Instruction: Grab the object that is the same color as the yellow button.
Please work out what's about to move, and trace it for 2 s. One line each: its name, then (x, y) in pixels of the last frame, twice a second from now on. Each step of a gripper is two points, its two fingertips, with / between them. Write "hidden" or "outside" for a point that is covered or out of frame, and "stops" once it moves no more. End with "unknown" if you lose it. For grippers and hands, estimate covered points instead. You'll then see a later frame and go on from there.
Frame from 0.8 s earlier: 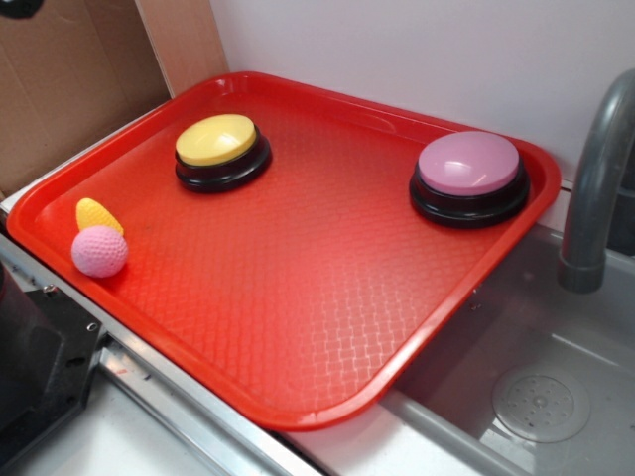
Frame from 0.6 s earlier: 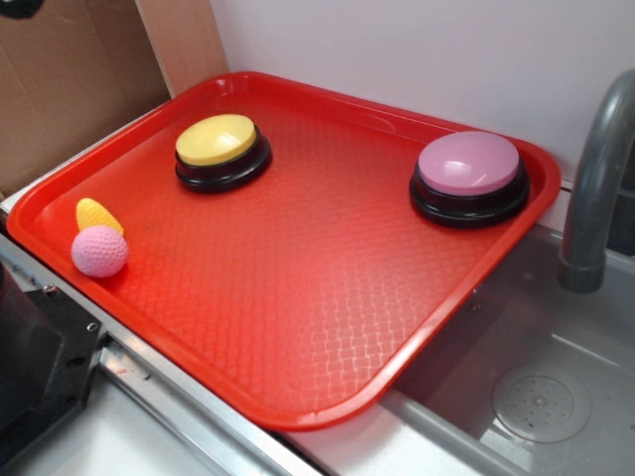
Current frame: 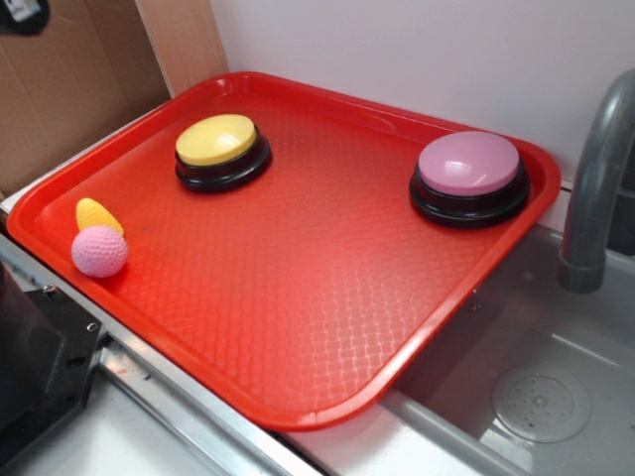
robot's right gripper: outside/(39, 41) (9, 118)/(81, 116) (27, 173)/(102, 171) (44, 209)/(118, 203) (78, 227)/(127, 220)

